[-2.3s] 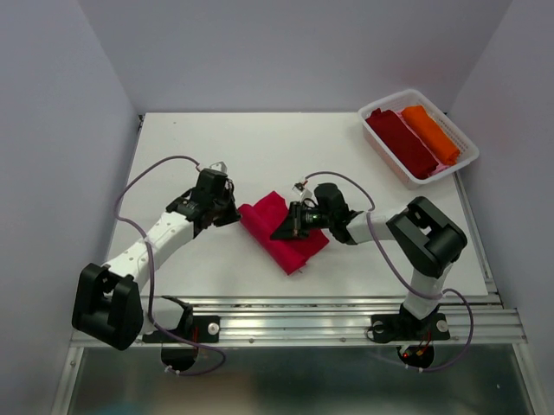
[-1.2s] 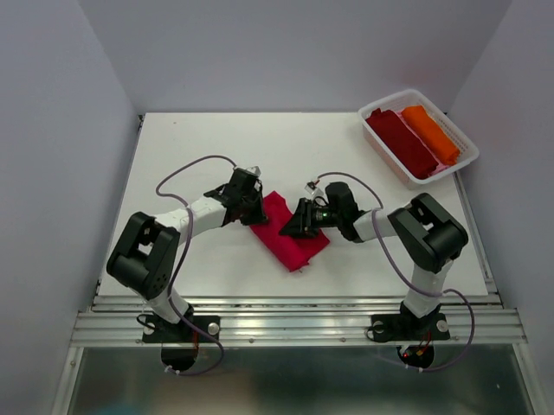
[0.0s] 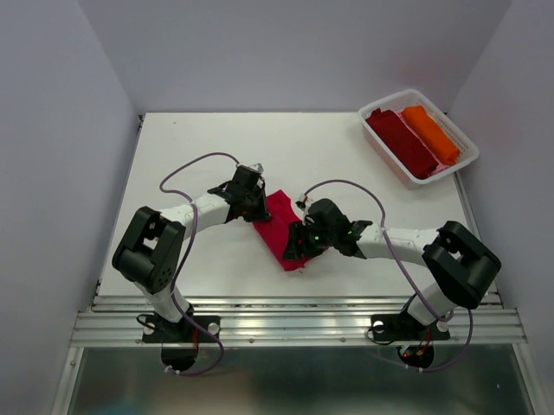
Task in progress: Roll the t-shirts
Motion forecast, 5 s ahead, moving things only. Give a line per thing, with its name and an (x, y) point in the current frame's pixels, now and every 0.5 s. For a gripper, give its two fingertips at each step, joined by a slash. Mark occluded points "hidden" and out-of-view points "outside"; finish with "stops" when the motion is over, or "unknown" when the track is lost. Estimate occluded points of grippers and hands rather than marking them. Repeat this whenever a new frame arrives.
robot's left gripper: (270, 217)/(270, 217) (269, 217)/(269, 217) (268, 217)/(268, 217) (268, 217)/(268, 217) (267, 218)/(267, 218) (264, 213)/(264, 213) (258, 210)/(258, 210) (255, 192)/(255, 192) (230, 178)/(230, 178) (199, 182)/(199, 182) (201, 183)/(201, 183)
robot's right gripper: (281, 259)/(291, 256) (280, 259)/(282, 259) (284, 264)/(285, 264) (292, 246)/(303, 244) (291, 252)/(291, 252) (295, 257)/(295, 257) (294, 256)/(294, 256) (302, 248)/(303, 247) (270, 242)/(285, 234) (267, 249)/(280, 238) (275, 242)/(275, 242)

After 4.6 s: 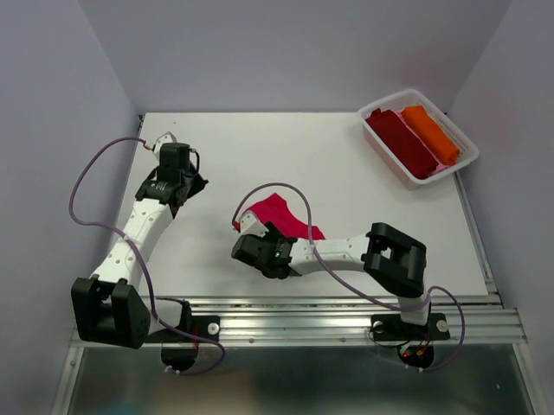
crimson t-shirt: (283, 233) (284, 232) (276, 236) (267, 241) (271, 241) (274, 241) (277, 241) stops
robot's left gripper: (200, 182)/(200, 182) (201, 184)/(201, 184) (202, 186)/(202, 186) (204, 193)/(204, 193) (230, 203)/(230, 203) (241, 218)/(241, 218) (254, 221)/(254, 221) (263, 221)/(263, 221) (268, 218)/(268, 218) stops
robot's right gripper: (268, 249)/(281, 238) (275, 243)/(275, 243) (264, 247)/(264, 247) (263, 245)/(263, 245) (265, 247)/(265, 247) (271, 243)/(271, 243) (278, 242)/(278, 242) (281, 240)/(281, 240) (290, 227)/(298, 228) (294, 239)/(294, 239) (301, 252)/(301, 252)

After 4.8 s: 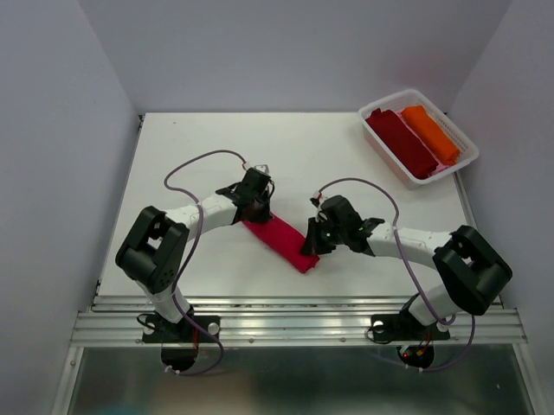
robot's left gripper: (268, 218)/(268, 218) (265, 210)/(265, 210) (263, 197)/(263, 197) (260, 213)/(260, 213) (269, 223)/(269, 223) (270, 221)/(270, 221) (254, 215)/(254, 215) (255, 213)/(255, 213) (247, 185)/(247, 185) (237, 181)/(237, 181) (235, 183)/(235, 183)
robot's right gripper: (301, 252)/(301, 252) (303, 251)/(303, 251) (293, 240)/(293, 240) (282, 242)/(282, 242) (286, 240)/(286, 240) (301, 255)/(301, 255) (299, 254)/(299, 254) (299, 254)/(299, 254) (307, 245)/(307, 245) (320, 205)/(336, 206) (356, 158)/(378, 164)

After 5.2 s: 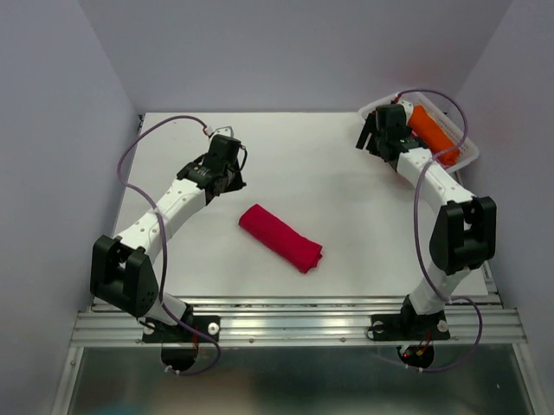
white plastic basket: (418, 137) (418, 137) (405, 144) (391, 151) (361, 180) (354, 185) (352, 181) (349, 176) (346, 170) stops
dark red rolled t-shirt: (401, 144) (401, 144) (388, 152) (375, 160) (349, 192) (345, 198) (344, 194) (343, 189) (341, 184) stops
orange rolled t-shirt: (430, 135) (430, 135) (417, 140) (404, 146) (375, 170) (367, 174) (364, 169) (359, 164) (355, 158) stops
pink t-shirt: (418, 141) (418, 141) (405, 147) (392, 153) (364, 180) (358, 184) (355, 179) (352, 173) (349, 168) stops
robot's left gripper: (235, 183)/(238, 183) (229, 185)/(241, 183) (228, 186)/(239, 184) (227, 186)/(238, 184) (227, 187)/(238, 185) (236, 187)/(246, 185) (236, 187)/(246, 184) (237, 188)/(247, 186) (232, 189)/(243, 186) (225, 200)/(235, 197) (223, 199)/(234, 196)
robot's right gripper: (364, 143)/(386, 150) (359, 130)/(380, 135) (349, 134)/(362, 135) (338, 151)/(344, 150) (310, 197)/(315, 194) (360, 165)/(383, 169) (408, 203)/(418, 215) (401, 194)/(404, 196) (395, 166)/(413, 178) (330, 234)/(347, 243) (309, 256)/(324, 268)

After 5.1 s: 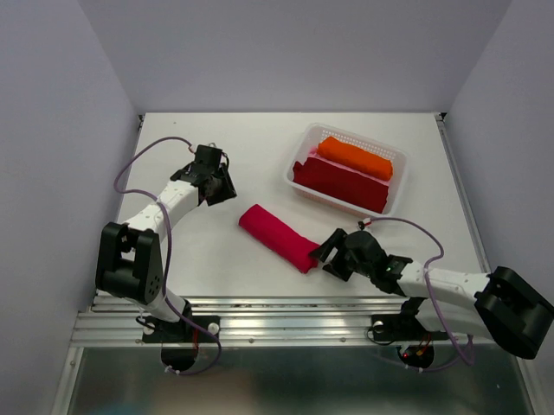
crimson t-shirt: (280, 239) (279, 237) (287, 230) (287, 231) (287, 231) (287, 231) (287, 230) (290, 230) (292, 229) (294, 228) (303, 208)
robot's left gripper: (223, 199)/(234, 195) (223, 199)/(233, 195) (216, 210)/(237, 204) (232, 224)/(252, 217) (237, 225)/(256, 217) (241, 225)/(257, 218) (241, 225)/(257, 217) (246, 227)/(259, 221) (255, 226)/(263, 223) (258, 222)/(258, 222) (255, 206)/(255, 206)
robot's right gripper: (309, 254)/(322, 266) (311, 254)/(312, 255) (324, 239)/(325, 240) (320, 241)/(337, 248) (322, 245)/(336, 255) (320, 239)/(329, 247) (321, 241)/(321, 241) (328, 242)/(328, 242) (328, 242)/(328, 242) (330, 241)/(330, 241) (331, 227)/(331, 227)

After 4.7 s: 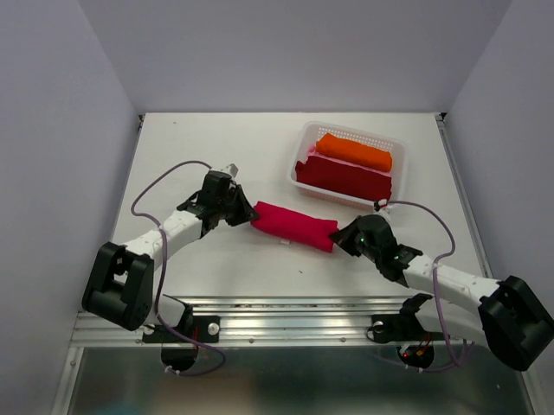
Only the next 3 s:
crimson t-shirt: (294, 226) (308, 200) (322, 174) (334, 153) (341, 154) (348, 156) (353, 156)
robot's left gripper: (257, 216)/(257, 216) (255, 205)/(255, 205) (261, 156)/(261, 156) (296, 134)/(296, 134) (319, 128)/(319, 128) (320, 142)/(320, 142) (318, 149)/(318, 149)
robot's right gripper: (331, 235)/(331, 235) (331, 226)/(331, 226) (339, 186)/(339, 186) (373, 160)/(373, 160) (391, 157)/(391, 157) (389, 167)/(389, 167) (391, 165)/(391, 165)

